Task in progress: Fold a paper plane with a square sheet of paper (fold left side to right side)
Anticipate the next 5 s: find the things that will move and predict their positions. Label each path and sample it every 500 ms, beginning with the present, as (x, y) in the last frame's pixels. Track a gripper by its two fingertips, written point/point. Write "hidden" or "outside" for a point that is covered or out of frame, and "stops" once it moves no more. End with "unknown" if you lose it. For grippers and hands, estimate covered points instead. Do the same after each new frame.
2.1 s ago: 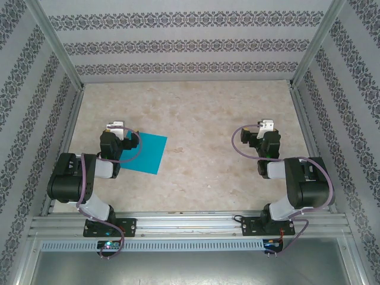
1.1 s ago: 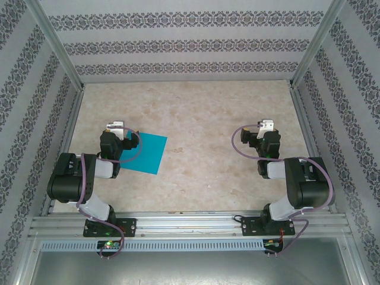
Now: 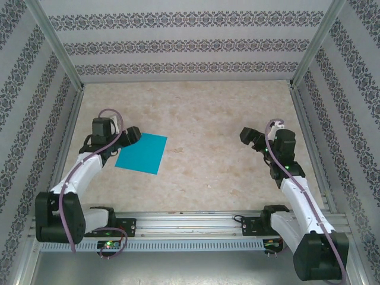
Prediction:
blue paper sheet: (141, 152) (150, 154) (158, 156) (167, 157) (177, 159) (180, 159) (181, 159) (182, 159) (181, 157) (187, 152) (194, 146)
robot's left gripper: (124, 138)/(138, 132) (135, 155)/(144, 151) (141, 157)/(147, 154) (164, 164)/(168, 161) (179, 165)/(183, 161) (170, 160)/(174, 156) (164, 170)/(168, 166) (166, 170)/(170, 167) (166, 170)/(170, 166) (167, 169)/(171, 165) (154, 153)/(164, 146)
robot's right gripper: (244, 130)/(260, 136) (230, 142)/(245, 149) (233, 142)/(249, 149) (237, 144)/(254, 152) (229, 144)/(247, 149) (200, 143)/(219, 141) (185, 146)/(204, 141) (184, 150)/(202, 145) (180, 155)/(196, 150) (179, 158)/(188, 156) (185, 149)/(190, 149)

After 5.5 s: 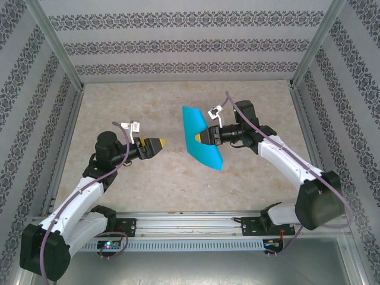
blue paper sheet: (201, 140) (193, 143) (191, 150) (189, 157) (186, 164) (188, 164) (189, 164) (191, 164) (192, 164) stops
robot's left gripper: (156, 140)/(165, 141) (173, 134)/(177, 140) (179, 138)/(180, 139) (179, 144)/(179, 144) (174, 162)/(174, 162) (173, 162)/(174, 162) (175, 160)/(178, 158) (181, 157)/(189, 153) (186, 159)/(194, 154) stops
robot's right gripper: (195, 138)/(198, 138) (192, 143)/(193, 142) (190, 142)/(191, 140) (199, 137)/(208, 135) (208, 147)/(213, 148) (205, 160)/(205, 160) (206, 163)/(207, 163) (206, 163)/(206, 163) (205, 162)/(206, 162) (205, 162)/(206, 162) (200, 157)/(204, 159)

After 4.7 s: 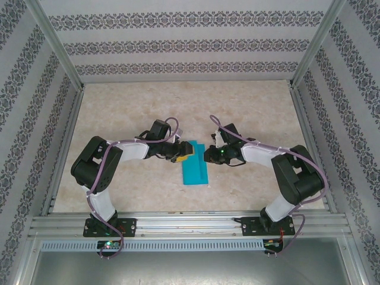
robot's left gripper: (188, 158)/(194, 154) (188, 158)/(195, 154) (188, 158)/(195, 154) (180, 157)/(190, 154) (185, 163)/(194, 161) stops
robot's right gripper: (204, 159)/(207, 160) (197, 158)/(201, 160) (197, 160)/(197, 160) (200, 161)/(200, 161) (202, 161)/(203, 161) (203, 162)/(205, 162) (211, 152)/(218, 154) (216, 153)/(223, 155) (214, 154)/(221, 156) (208, 160)/(212, 162) (201, 163)/(201, 163)

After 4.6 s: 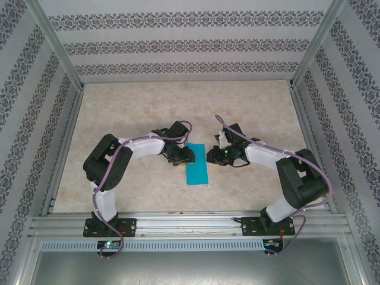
robot's left gripper: (185, 165)/(192, 163) (185, 165)/(192, 163) (185, 164)/(195, 162) (187, 158)/(193, 158) (195, 164)/(197, 164) (190, 168)/(192, 168) (185, 168)/(186, 168) (189, 163)/(190, 162) (191, 168)/(192, 168) stops
robot's right gripper: (207, 161)/(210, 161) (201, 164)/(201, 164) (202, 166)/(202, 166) (202, 166)/(202, 166) (202, 166)/(202, 166) (202, 166)/(202, 166) (202, 165)/(202, 165) (202, 165)/(202, 165) (202, 165)/(202, 166) (201, 165)/(201, 165) (195, 159)/(195, 159)

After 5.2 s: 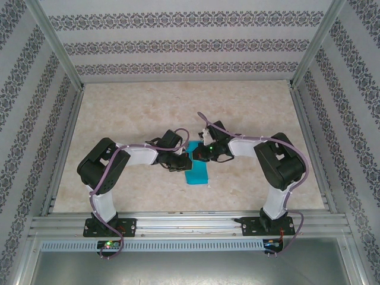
robot's left gripper: (191, 169)/(192, 169) (191, 171)/(191, 171) (187, 180)/(188, 180) (187, 184)/(188, 184) (188, 188)/(189, 188) (183, 176)/(184, 176) (190, 170)/(191, 170) (190, 170)/(191, 170) (190, 170)/(191, 170) (192, 163)/(192, 163) (191, 162)/(192, 162)
robot's right gripper: (193, 158)/(193, 158) (194, 160)/(194, 160) (194, 161)/(194, 161) (194, 161)/(194, 161) (194, 161)/(194, 161) (194, 161)/(194, 161) (194, 161)/(194, 161) (197, 155)/(197, 155) (199, 171)/(199, 171) stops

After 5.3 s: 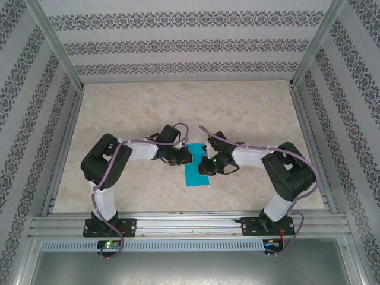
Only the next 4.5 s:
robot's left gripper: (190, 162)/(191, 162) (187, 151)/(188, 151) (188, 144)/(189, 144) (186, 140)/(187, 139) (181, 146)/(182, 145) (187, 158)/(188, 157) stops
robot's right gripper: (200, 173)/(200, 173) (199, 171)/(199, 171) (199, 171)/(199, 171) (199, 171)/(199, 171) (199, 170)/(199, 170) (199, 170)/(199, 170) (205, 162)/(210, 163) (206, 175)/(212, 177) (206, 176)/(212, 177) (203, 176)/(208, 177)

